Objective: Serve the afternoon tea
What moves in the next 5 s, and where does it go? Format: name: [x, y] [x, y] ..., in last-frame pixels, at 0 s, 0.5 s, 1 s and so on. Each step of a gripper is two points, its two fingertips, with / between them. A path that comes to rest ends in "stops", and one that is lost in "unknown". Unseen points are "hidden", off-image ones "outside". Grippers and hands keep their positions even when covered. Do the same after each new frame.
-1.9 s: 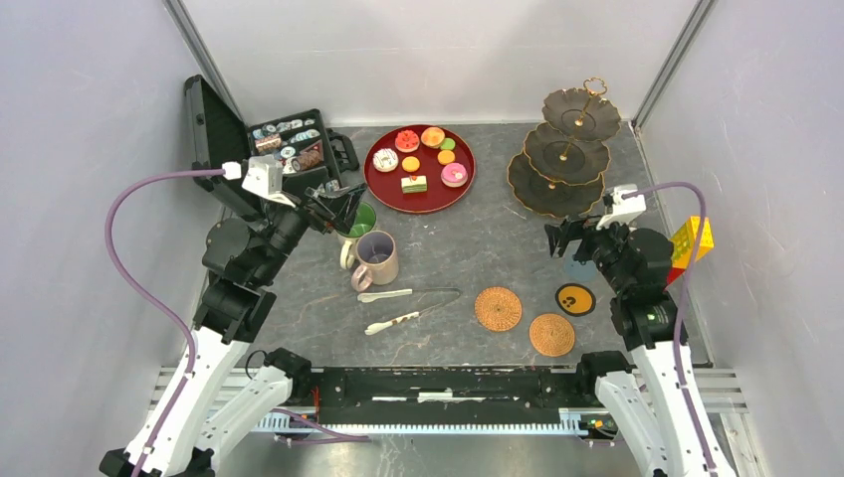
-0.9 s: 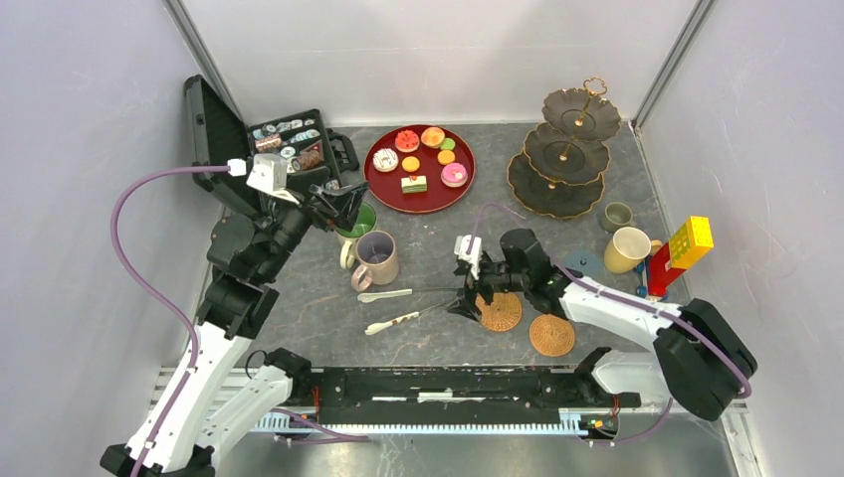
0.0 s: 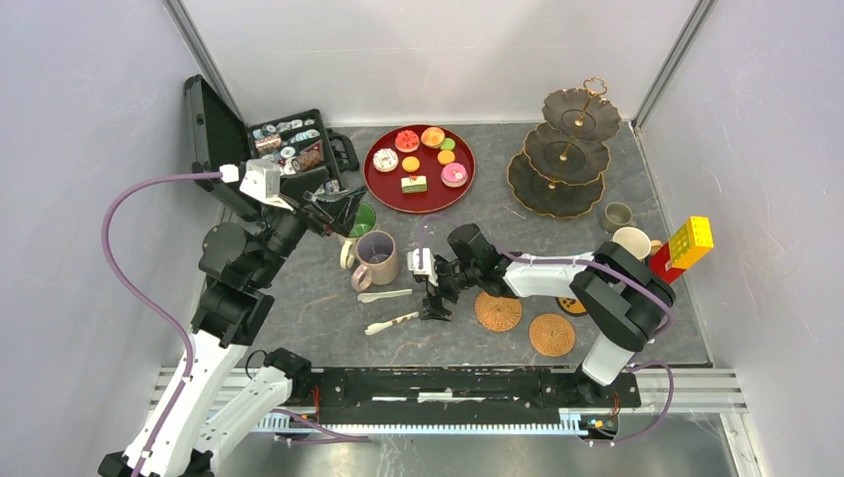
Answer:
cream-tipped metal tongs: [406, 306] [408, 307] [408, 312] [407, 319] [405, 322] [406, 323] [425, 313] [454, 295] [434, 275] [429, 267] [430, 268]
robot's right gripper: [420, 318]/[416, 283] [420, 324]/[418, 290] [428, 323]/[436, 298] [418, 341]/[430, 307] [405, 340]/[411, 305] [405, 338]/[410, 311] [422, 334]/[428, 314] [455, 311]/[469, 297] [424, 272]/[444, 264] [426, 287]/[458, 272] [422, 289]/[449, 268]

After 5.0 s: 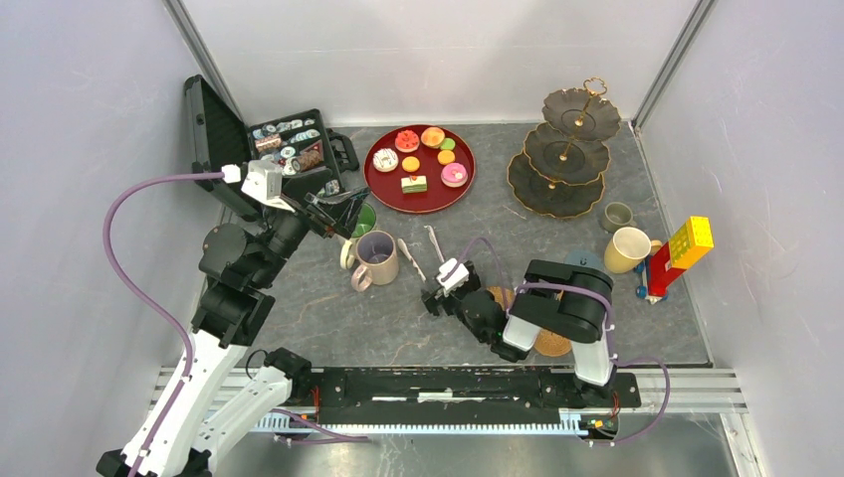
cream-tipped metal tongs: [430, 268] [423, 269] [439, 273] [448, 263] [438, 220] [432, 213] [426, 206] [426, 206] [425, 206] [421, 205] [413, 204]
robot's left gripper: [332, 170]/[368, 185] [332, 170]/[368, 185] [331, 170]/[367, 186] [334, 170]/[369, 184] [335, 169]/[370, 183] [351, 177]/[386, 191] [359, 190]/[396, 205] stops
robot's right gripper: [422, 289]/[448, 268] [421, 284]/[439, 269] [441, 292]/[458, 281] [449, 285]/[468, 274] [436, 232]/[456, 225] [421, 211]/[439, 204] [424, 212]/[442, 205] [423, 212]/[442, 204] [424, 212]/[443, 204] [418, 216]/[438, 208] [410, 215]/[431, 207]

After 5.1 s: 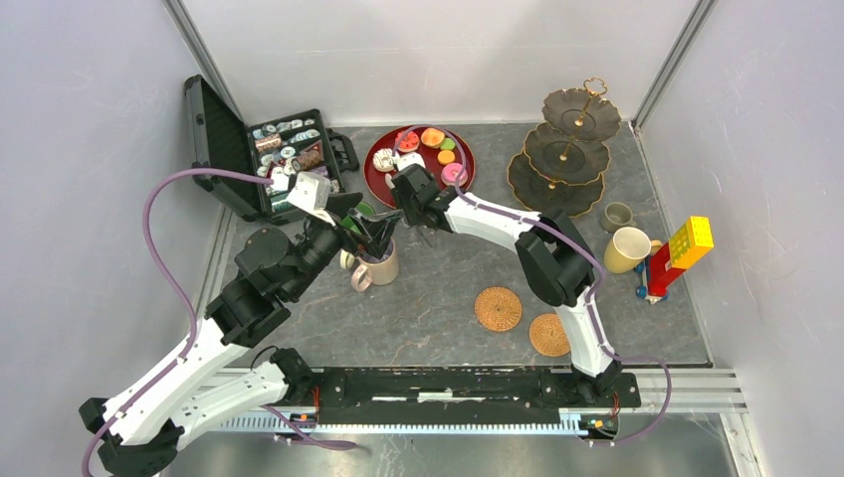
cream-tipped metal tongs: [411, 204] [417, 202] [435, 203] [427, 207] [420, 212] [416, 209] [422, 209] [433, 208] [434, 202] stops
robot's right gripper: [411, 216]/[431, 207] [424, 215]/[443, 208] [438, 210]/[455, 202] [420, 211]/[438, 209] [412, 223]/[431, 223] [405, 213]/[424, 213] [419, 215]/[434, 214] [430, 215]/[448, 212] [428, 206]/[446, 202] [433, 209]/[446, 206] [439, 213]/[451, 210]

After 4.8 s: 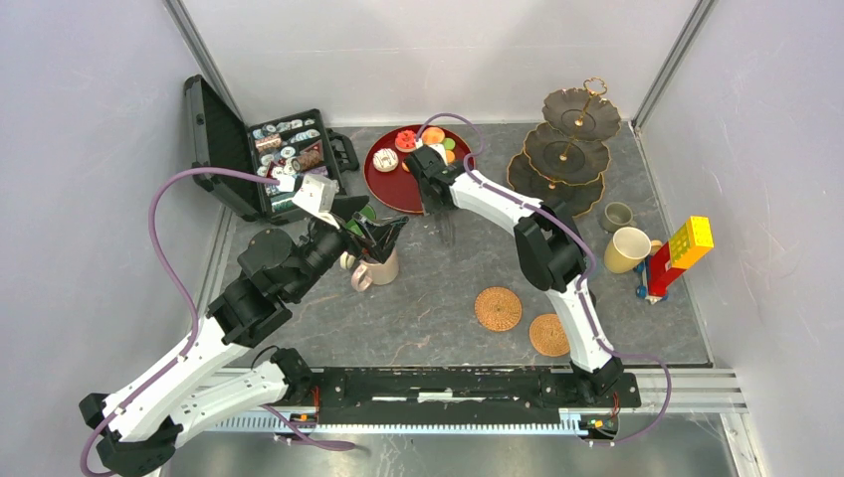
cream-tipped metal tongs: [437, 203] [444, 199] [507, 235] [555, 243] [587, 243] [595, 228] [588, 222] [584, 223] [583, 224] [583, 225] [575, 226]
green layered cake slice: hidden [434, 167] [494, 200] [552, 206] [591, 207] [596, 195] [590, 191] [585, 192] [584, 193] [582, 194] [573, 194]
robot's right gripper: [435, 210]/[447, 207] [443, 208]/[455, 204] [507, 248]/[520, 243] [556, 263]/[570, 263] [584, 252]/[597, 255] [586, 237]/[598, 239] [580, 226]/[592, 228] [577, 223]/[589, 226] [574, 226]/[590, 230] [575, 227]/[593, 231] [578, 230]/[595, 234]

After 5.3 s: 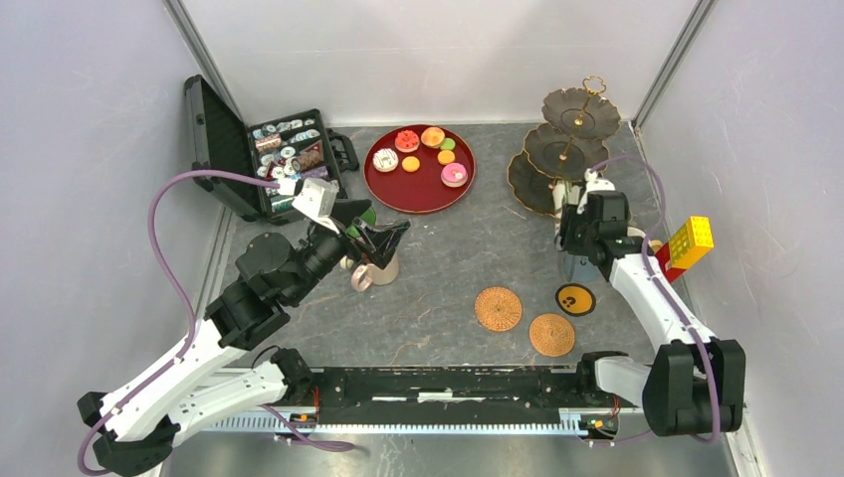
cream-tipped metal tongs: [568, 227] [502, 237] [450, 223] [439, 225] [440, 225] [447, 216] [458, 199] [463, 190] [464, 187] [463, 186] [469, 179]
robot's right gripper: [556, 240]/[573, 242] [495, 252]/[511, 249] [443, 233]/[459, 227] [439, 247]/[468, 233] [440, 245]/[459, 234] [449, 240]/[465, 232] [462, 210]/[480, 203] [463, 203]/[481, 195] [465, 202]/[483, 194] [464, 199]/[480, 193] [466, 194]/[482, 189]

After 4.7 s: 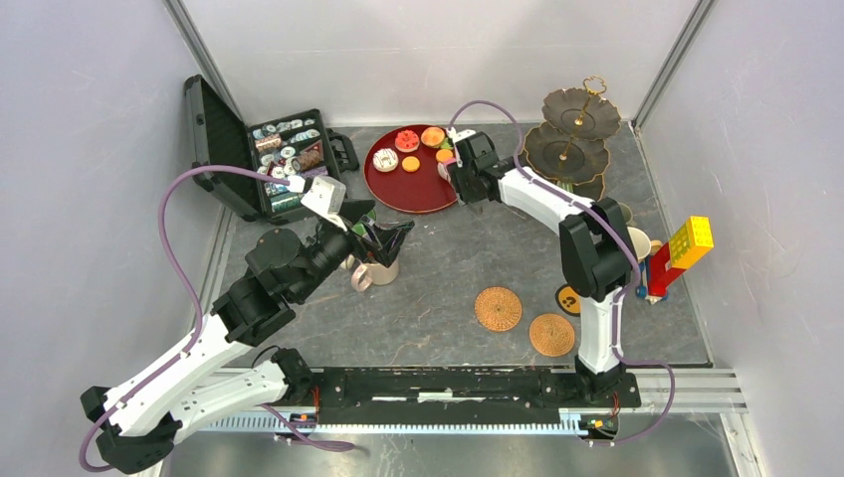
cream-tipped metal tongs: [463, 186] [482, 181] [509, 181] [519, 173] [521, 173] [522, 174] [522, 175] [520, 179] [516, 189] [514, 194] [513, 195]
pink round cake: [451, 167] [472, 160] [506, 157] [523, 148] [526, 148] hidden hidden hidden [529, 161] stops
robot's right gripper: [463, 198]/[478, 192] [474, 192]/[490, 190] [498, 192]/[514, 196] [503, 184]/[517, 190] [507, 182]/[521, 189] [512, 186]/[526, 193] [510, 187]/[528, 195] [509, 187]/[529, 196] [506, 202]/[527, 209] [496, 214]/[530, 216] [497, 220]/[525, 221]

